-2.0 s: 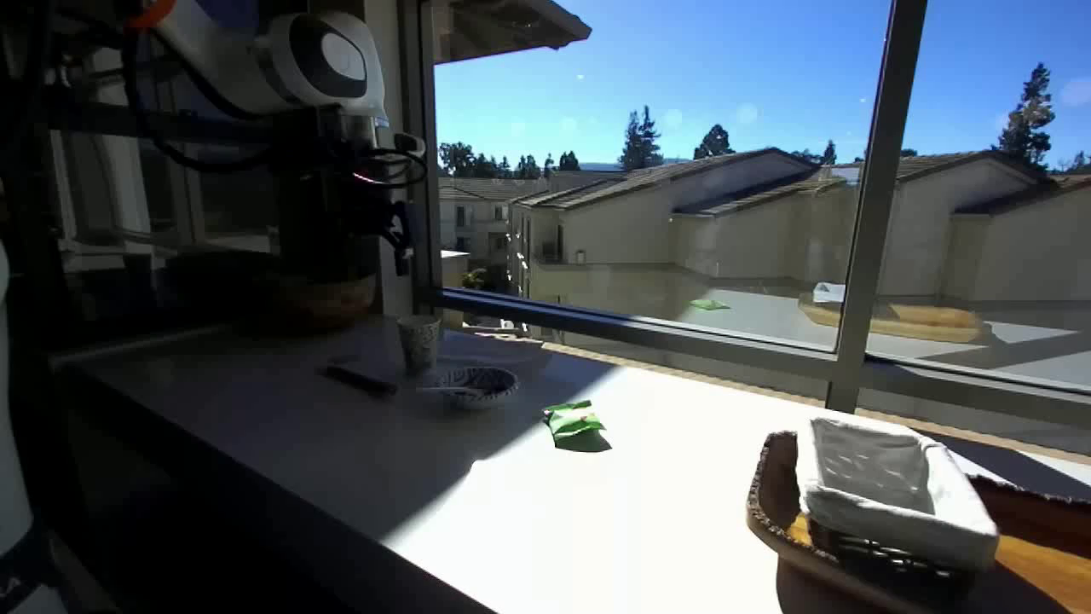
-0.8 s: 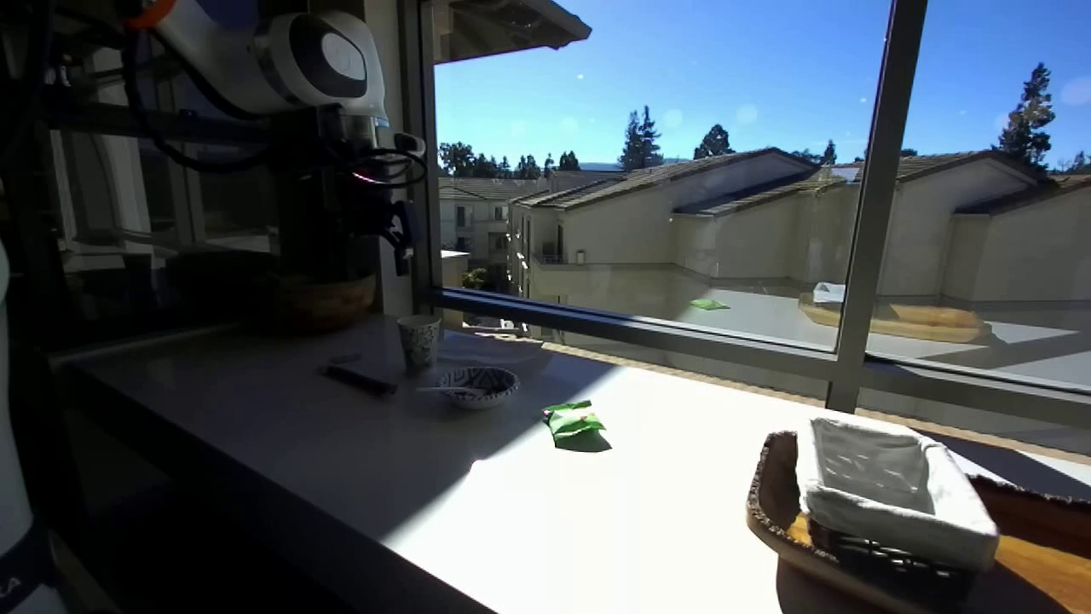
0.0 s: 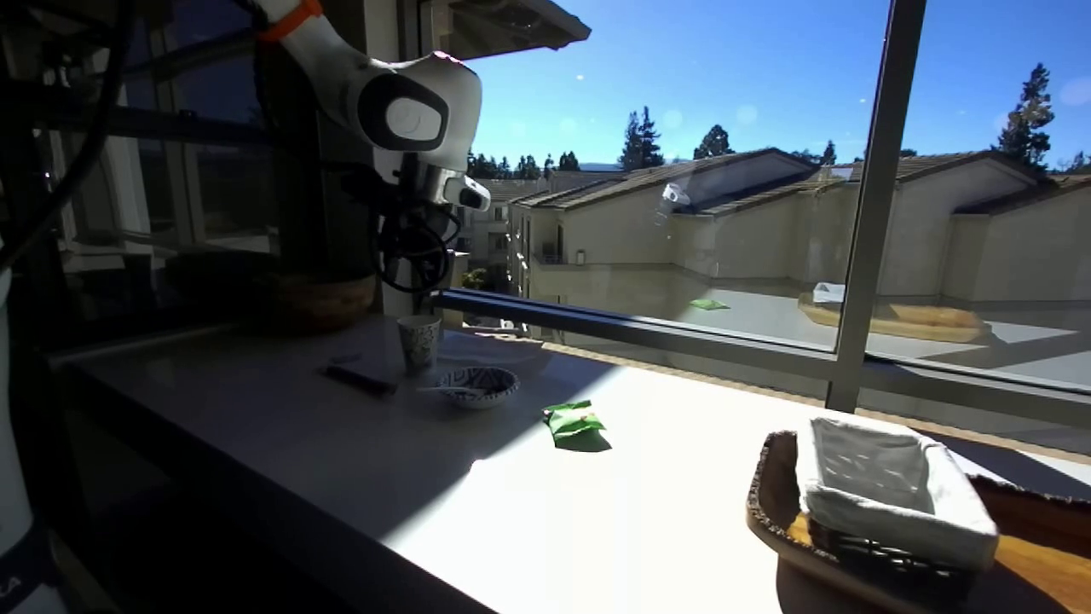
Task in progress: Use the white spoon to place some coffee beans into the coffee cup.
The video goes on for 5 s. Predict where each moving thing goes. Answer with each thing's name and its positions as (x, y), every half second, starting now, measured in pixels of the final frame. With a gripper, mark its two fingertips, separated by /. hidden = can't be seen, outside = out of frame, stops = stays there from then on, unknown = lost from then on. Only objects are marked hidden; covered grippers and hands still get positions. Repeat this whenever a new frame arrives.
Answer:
gripper: (423, 306)/(390, 282) (442, 336)/(422, 310) (454, 360)/(440, 336) (458, 366)/(444, 343) (461, 376)/(445, 354) (462, 384)/(452, 370) (467, 389)/(458, 376) (467, 392)/(459, 382) (462, 396)/(456, 389) (458, 391)/(455, 387) (450, 370)/(449, 365)

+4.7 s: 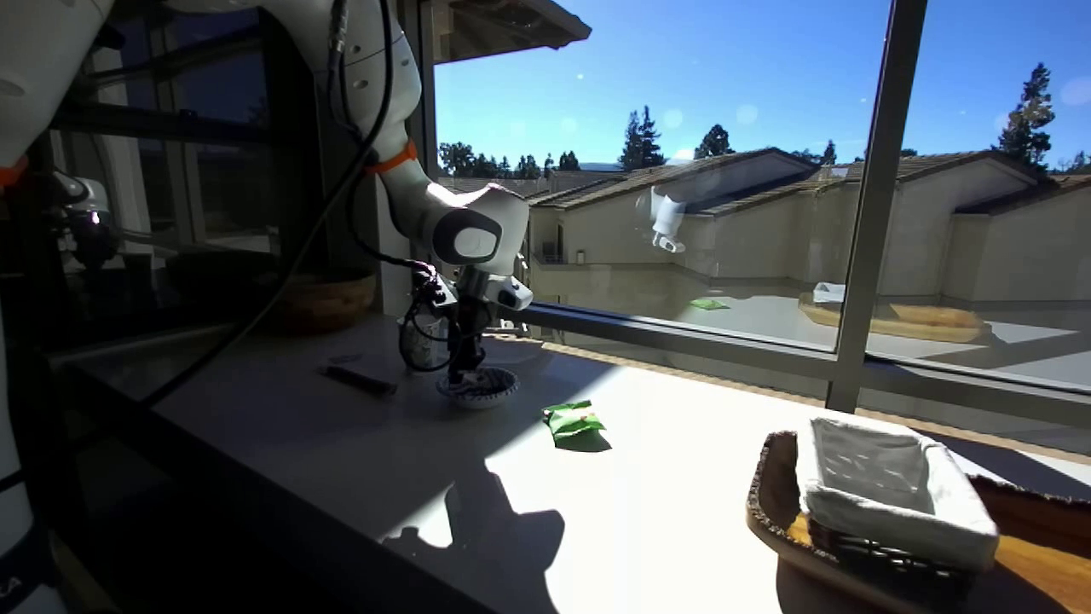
white plastic spoon: (450, 385) (447, 380) (443, 375) (445, 383) (452, 385) (459, 382) (463, 374) (466, 370) (470, 376) (473, 382) (479, 385)
patterned bowl of coffee beans: (479, 385) (479, 385) (479, 385) (480, 386) (485, 387) (493, 387) (497, 387) stops
gripper: (455, 382)/(453, 378) (445, 368)/(444, 363) (435, 368)/(435, 362) (436, 383)/(436, 377) (434, 387)/(434, 381) (448, 387)/(448, 381) (453, 376)/(452, 370) (457, 368)/(456, 362) (461, 376)/(461, 370) (465, 384)/(465, 378) (475, 387)/(475, 381)

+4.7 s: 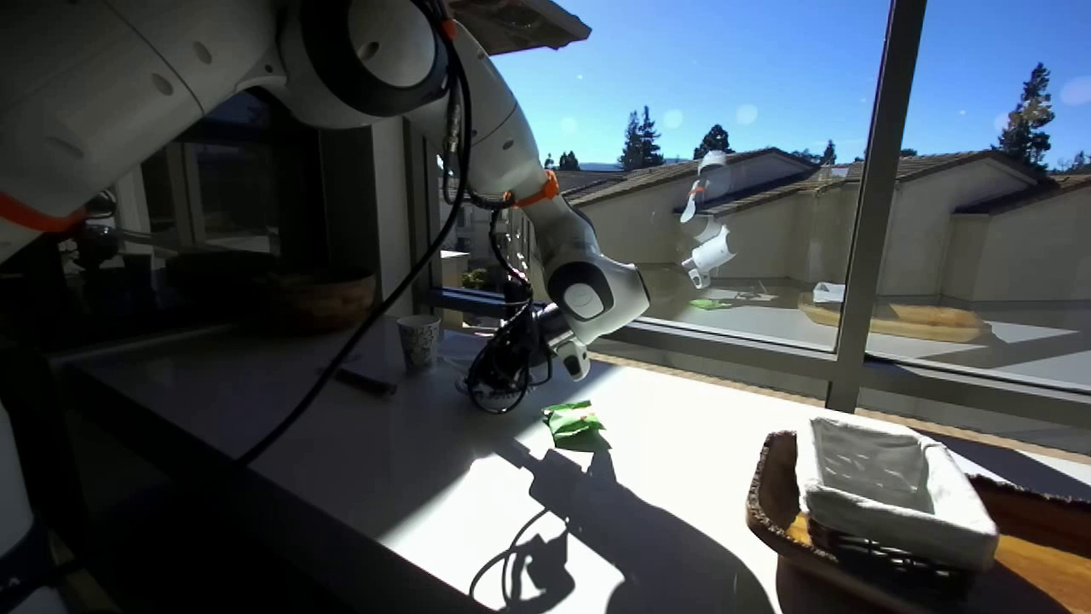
white plastic spoon: (474, 384) (481, 386) (488, 389) (494, 389) (500, 389) (507, 391) (508, 390) (507, 389) (504, 388) (498, 386) (489, 385)
gripper: (468, 384)/(468, 378) (478, 388)/(478, 382) (485, 389)/(485, 382) (489, 391)/(489, 385) (496, 393)/(495, 388) (507, 396)/(505, 391) (509, 396)/(507, 392) (508, 395)/(505, 391) (505, 394)/(502, 390) (502, 392)/(499, 388) (495, 389)/(492, 386)

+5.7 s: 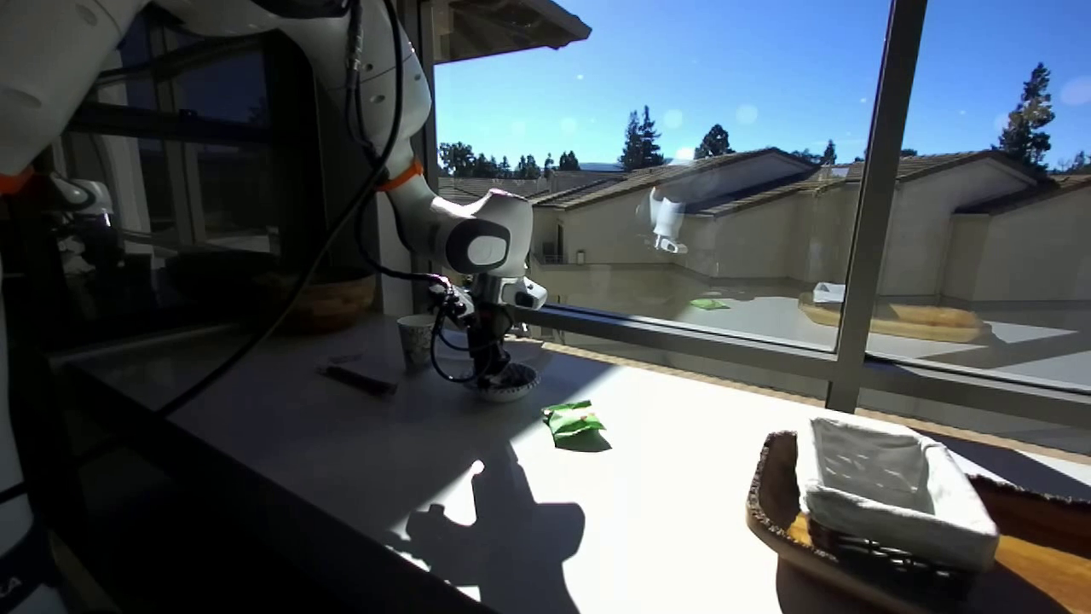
white plastic spoon: (481, 379) (478, 371) (455, 353) (431, 334) (407, 316) (403, 316) (399, 317) (399, 316) (396, 313) stops
gripper: (483, 387)/(480, 384) (485, 377)/(481, 374) (472, 346)/(468, 345) (444, 329)/(439, 328) (418, 316)/(413, 315) (414, 318)/(409, 317) (405, 319)/(399, 318) (402, 314)/(396, 312) (398, 312)/(392, 309) (393, 307)/(388, 304) (391, 306)/(386, 301)

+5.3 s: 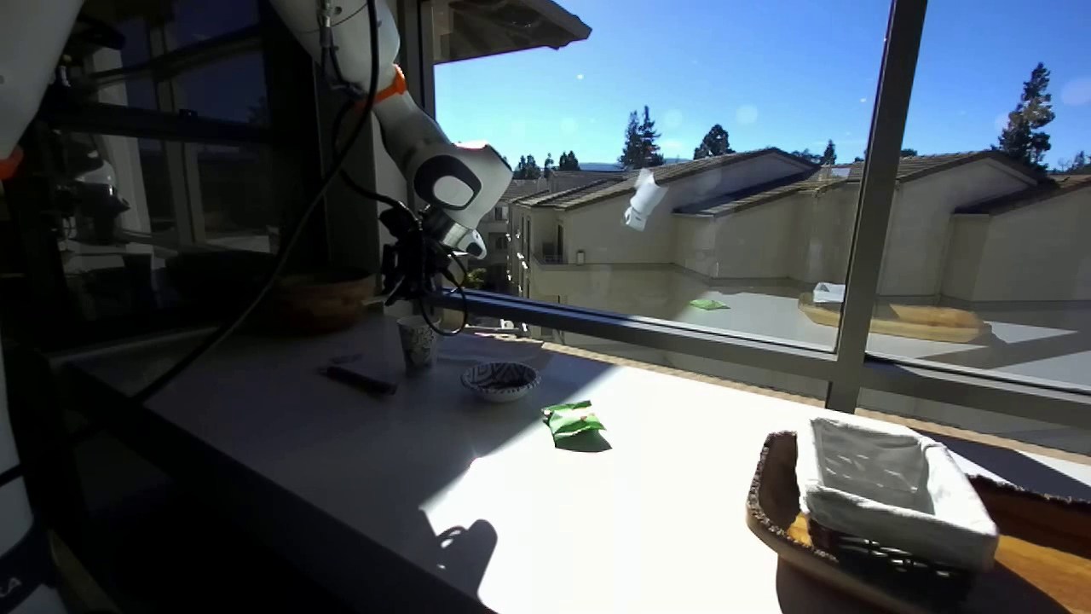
white plastic spoon: (390, 304) (394, 305) (392, 300) (393, 299) (394, 298) (410, 301) (454, 318) (482, 360) (488, 378) stops
gripper: (389, 304)/(384, 300) (394, 307)/(389, 302) (390, 302)/(386, 297) (393, 299)/(390, 293) (392, 299)/(389, 293) (405, 298)/(402, 292) (447, 313)/(443, 308) (494, 362)/(491, 357) (486, 394)/(482, 390) (485, 388)/(481, 385) (494, 379)/(489, 376)

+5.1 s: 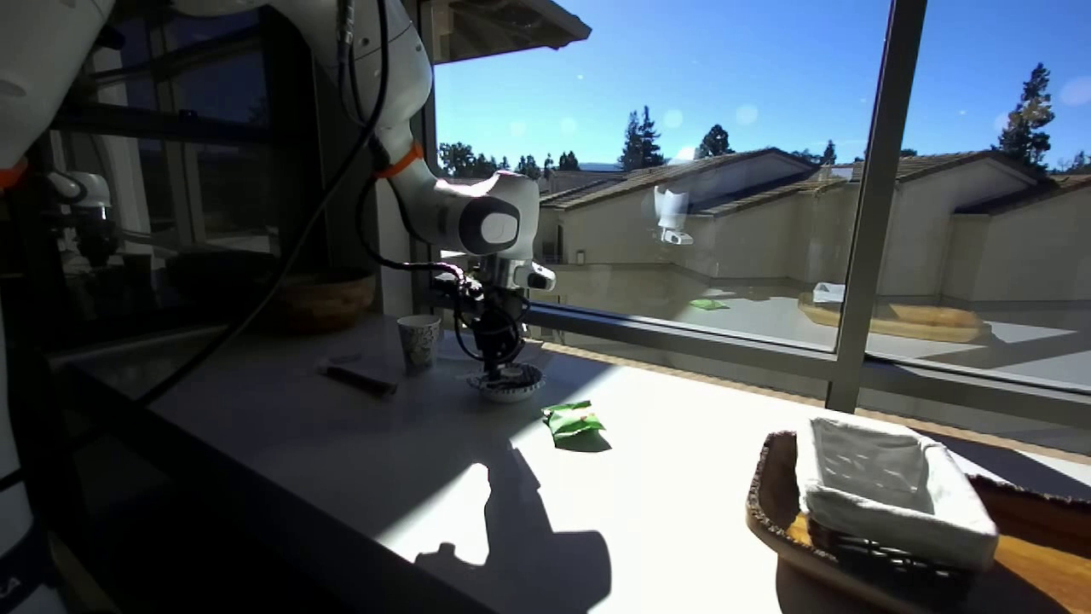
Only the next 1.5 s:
gripper: (494, 379)/(490, 376) (499, 389)/(491, 384) (500, 371)/(474, 355) (518, 330)/(485, 318)

